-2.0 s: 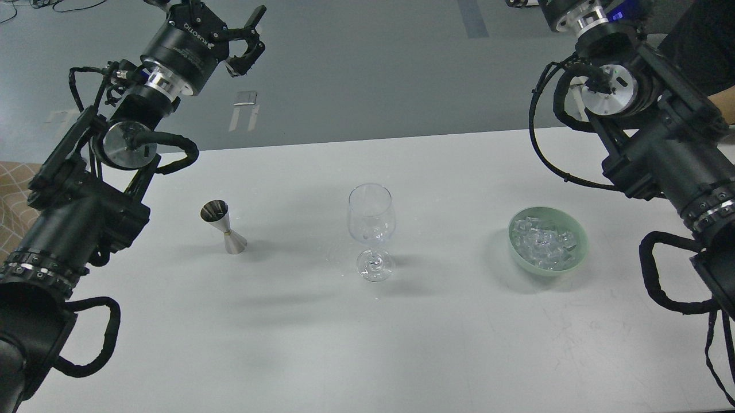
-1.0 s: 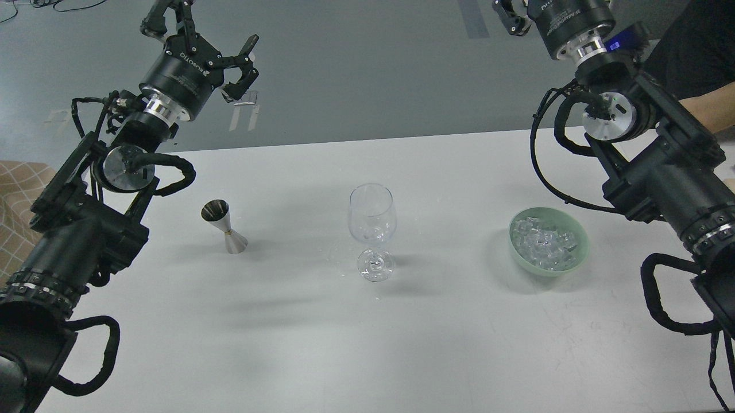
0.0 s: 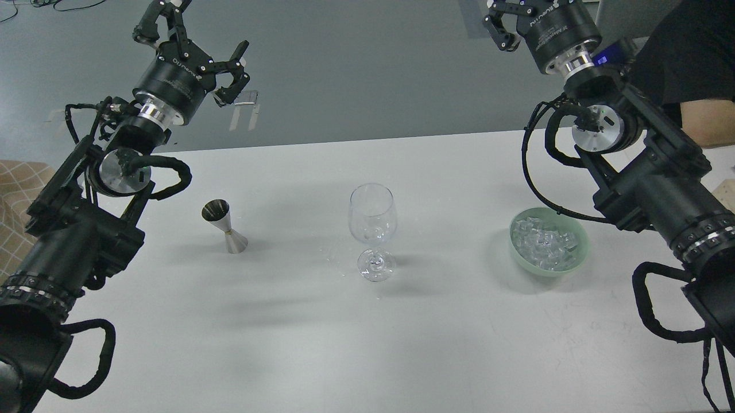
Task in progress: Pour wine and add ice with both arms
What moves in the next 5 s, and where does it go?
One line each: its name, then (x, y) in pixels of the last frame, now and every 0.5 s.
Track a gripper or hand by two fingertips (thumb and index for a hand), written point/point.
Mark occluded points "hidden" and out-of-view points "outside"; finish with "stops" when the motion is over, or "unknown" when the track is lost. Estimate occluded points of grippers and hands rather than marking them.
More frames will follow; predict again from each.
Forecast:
robot's left gripper: outside/(242, 40) outside/(238, 42) (186, 5)/(230, 55) (167, 42)/(193, 91) (128, 111)/(179, 153) (144, 215)/(200, 236) (166, 245)/(217, 259) (186, 230)/(233, 241) (209, 217)/(255, 227) (226, 211)/(251, 217) (238, 216)/(244, 217)
robot's right gripper: outside outside outside outside outside outside outside outside stops

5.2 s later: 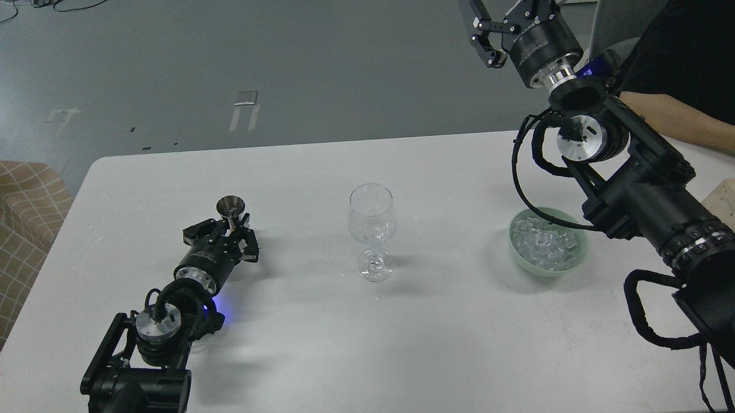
steel jigger: (233, 223) (235, 209) (238, 193) (257, 187) (279, 185) (290, 180) (298, 175) (309, 175) (317, 179) (314, 177) (315, 172)
robot's left gripper: (240, 214)/(240, 214) (242, 205)/(242, 205) (248, 182)/(248, 182) (272, 183)/(272, 183) (289, 182)/(289, 182) (303, 177)/(303, 177) (304, 166)/(304, 166) (313, 167)/(313, 167) (320, 172)/(320, 172) (312, 172)/(312, 172) (315, 157)/(315, 157)
robot's right gripper: outside/(476, 2) outside/(478, 6) outside/(486, 22) outside/(487, 20) outside/(489, 17) outside/(490, 16) outside/(490, 18) outside/(490, 20) outside/(494, 24) stops

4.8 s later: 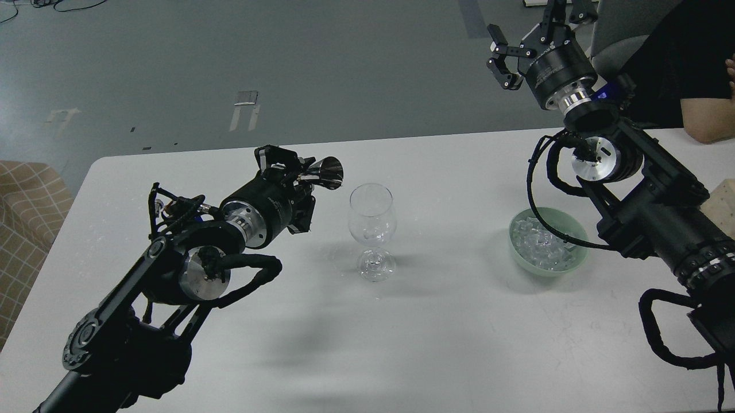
steel jigger: (312, 176) (320, 167) (333, 169) (334, 170) (334, 171) (332, 172) (334, 173) (274, 130) (237, 171) (219, 206) (209, 224)
robot's left gripper: (313, 164)/(313, 164) (318, 154)/(318, 154) (334, 154)/(334, 154) (333, 154)/(333, 154) (332, 151)/(332, 151) (330, 150)/(330, 150) (331, 150)/(331, 150) (280, 111)/(281, 111) (244, 171)/(252, 177) (219, 200)/(233, 207) (204, 209)/(221, 216)

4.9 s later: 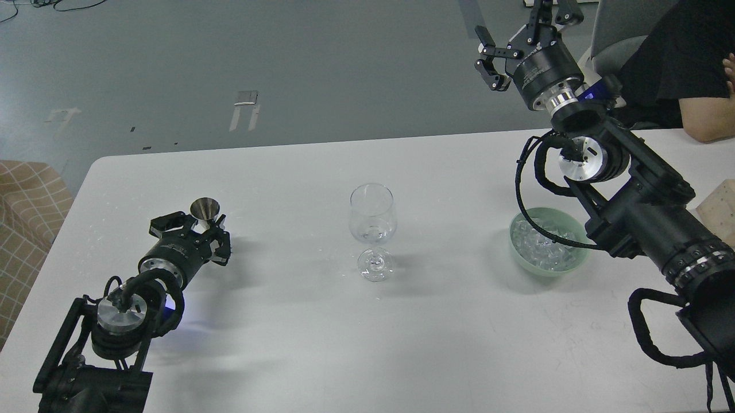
human hand on the right: (732, 54)/(722, 62) (728, 57)/(716, 67) (722, 60)/(711, 71) (720, 61)/(709, 72) (721, 61)/(711, 71) outside outside outside outside outside outside
robot's left gripper: (206, 207)/(222, 215) (200, 210)/(221, 219) (187, 214)/(231, 233) (176, 221)/(221, 239) (157, 248)/(203, 269) (91, 211)/(143, 237) (13, 120)/(79, 153) (20, 48)/(81, 97) outside/(138, 43) outside/(215, 47) outside/(236, 50)
robot's right gripper: outside/(481, 29) outside/(481, 28) outside/(480, 28) outside/(481, 31) outside/(490, 31) outside/(502, 29) outside/(510, 23) outside/(531, 14) outside/(544, 13) outside/(588, 13) (613, 46)/(622, 77)

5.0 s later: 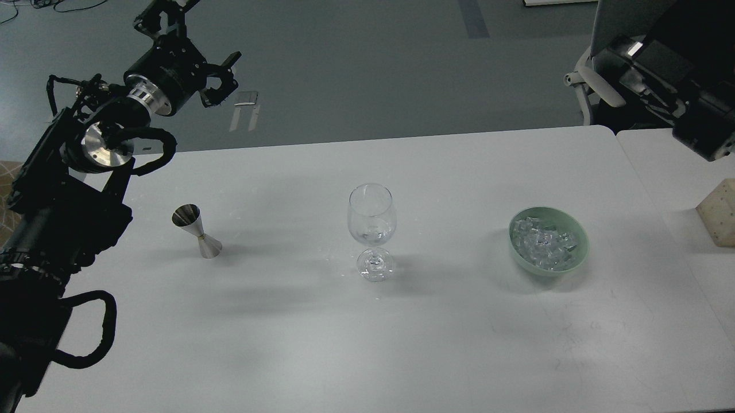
clear ice cube: (539, 239) (539, 239) (539, 239) (539, 239) (540, 238) (542, 237) (541, 236) (539, 225) (510, 152) (397, 138) (370, 153)
human hand on the left: outside outside outside outside outside outside (729, 133)/(718, 139) (730, 141)/(723, 151) (734, 158)/(731, 172) (673, 126)/(661, 132) (617, 127)/(605, 135)
robot's left gripper: outside/(236, 50) (210, 7)/(247, 56) stops
robot's right gripper: (612, 50)/(623, 79) (561, 170)/(600, 150) (552, 211)/(591, 192) (529, 238)/(565, 220) (527, 239)/(550, 228) (527, 240)/(547, 232) (531, 236)/(539, 232) (531, 222)/(537, 219) (498, 150)/(504, 146) (381, 141)/(386, 135) (355, 157)/(360, 150)

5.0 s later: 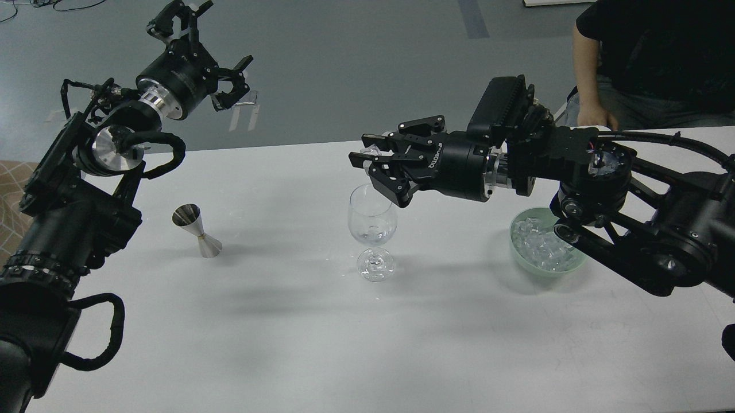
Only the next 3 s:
clear ice cube: (370, 154) (371, 181) (372, 185) (372, 230) stops
robot's left gripper: (210, 4)/(247, 54) (212, 5)/(249, 54) (210, 5)/(248, 54) (210, 5)/(248, 54) outside/(243, 48) outside/(235, 35) outside/(232, 43)
robot's right gripper: (355, 158)/(360, 151) (355, 191)/(360, 183) (356, 196)/(364, 183) (352, 202)/(369, 175) (355, 107)/(392, 79) outside outside

